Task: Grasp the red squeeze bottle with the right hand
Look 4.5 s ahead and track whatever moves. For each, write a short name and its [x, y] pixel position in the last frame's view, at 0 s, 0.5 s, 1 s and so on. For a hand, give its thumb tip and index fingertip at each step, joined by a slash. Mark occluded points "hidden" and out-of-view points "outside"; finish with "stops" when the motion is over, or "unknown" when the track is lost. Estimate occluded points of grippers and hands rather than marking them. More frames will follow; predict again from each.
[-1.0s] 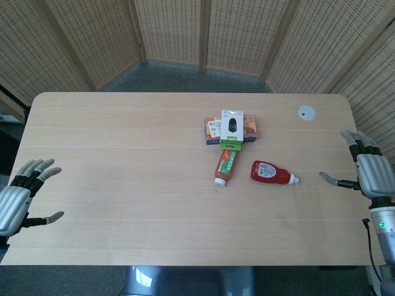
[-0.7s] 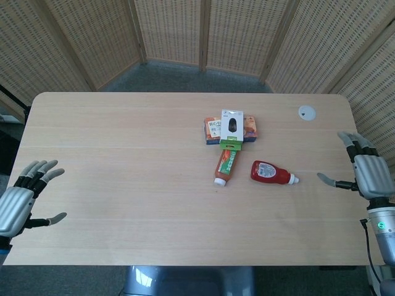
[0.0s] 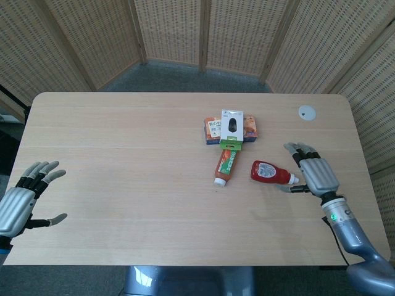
red squeeze bottle: [273, 173] [273, 173] [273, 173] [273, 173] [273, 173] [273, 174] [274, 174] [280, 159] [303, 131] [308, 128]
left robot hand: [67, 215]/[65, 171] [64, 214]/[63, 171] [64, 214]/[63, 171] [63, 215]/[61, 173] [62, 216]/[59, 173] [60, 216]/[57, 173] [59, 216]/[56, 172] [60, 217]/[57, 173] [58, 219]/[54, 176] [56, 221]/[51, 177]
right robot hand: [276, 185]/[284, 145] [255, 184]/[261, 150] [256, 184]/[264, 153] [260, 184]/[267, 151] [265, 184]/[265, 149] [268, 183]/[264, 160] [270, 182]/[266, 161] [270, 168]/[274, 143] [289, 142]/[298, 112] [293, 139]/[305, 107]

